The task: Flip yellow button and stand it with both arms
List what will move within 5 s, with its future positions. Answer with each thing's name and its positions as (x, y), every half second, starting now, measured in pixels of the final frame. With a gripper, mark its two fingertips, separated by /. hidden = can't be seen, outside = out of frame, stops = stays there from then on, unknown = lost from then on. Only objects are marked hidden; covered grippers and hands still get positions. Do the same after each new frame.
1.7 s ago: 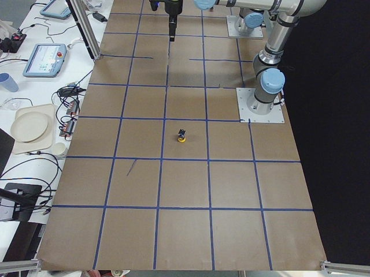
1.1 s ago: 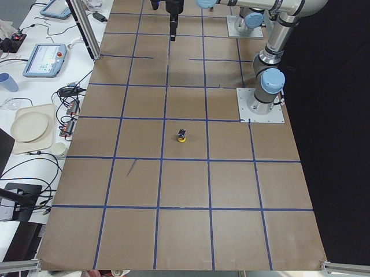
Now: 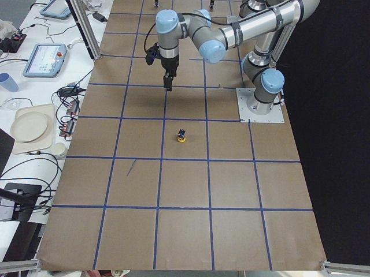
yellow push button with black body: (182, 136) (182, 136) (182, 136) (182, 136) (182, 136) (182, 136) (181, 135) (181, 131) (183, 97) (185, 53) (186, 21)
robot's left gripper: (170, 92)/(174, 79) (170, 122)/(177, 108) (171, 135)/(179, 122) (176, 140)/(184, 127) (178, 140)/(185, 127) (179, 140)/(185, 129) (181, 138)/(184, 132) (180, 135)/(183, 129) (182, 105)/(185, 99) (185, 64)/(187, 57) (187, 21)/(187, 13)

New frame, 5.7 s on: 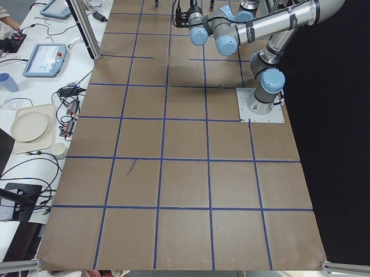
robot's left gripper: (192, 5)/outside (193, 1)/outside outside stops

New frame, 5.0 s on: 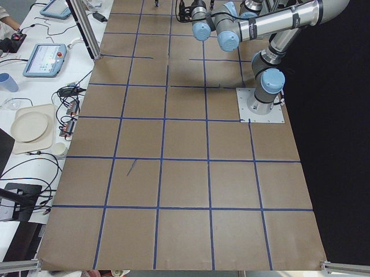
robot's left gripper: outside (196, 3)/outside (191, 15)/outside (186, 44)/(184, 26) (176, 53)/(176, 39) (165, 36)/(169, 26) (164, 41)/(166, 29) (165, 45)/(167, 34) stops
robot's right gripper: outside outside outside outside outside outside outside outside outside outside (180, 1)/outside

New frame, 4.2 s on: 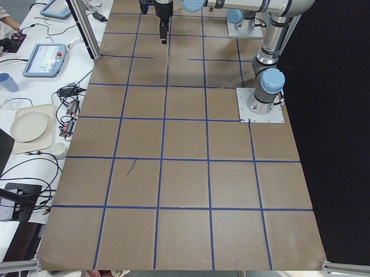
robot's right gripper: outside (180, 0)/outside (179, 1)/outside (178, 1)/outside outside outside outside outside outside outside outside

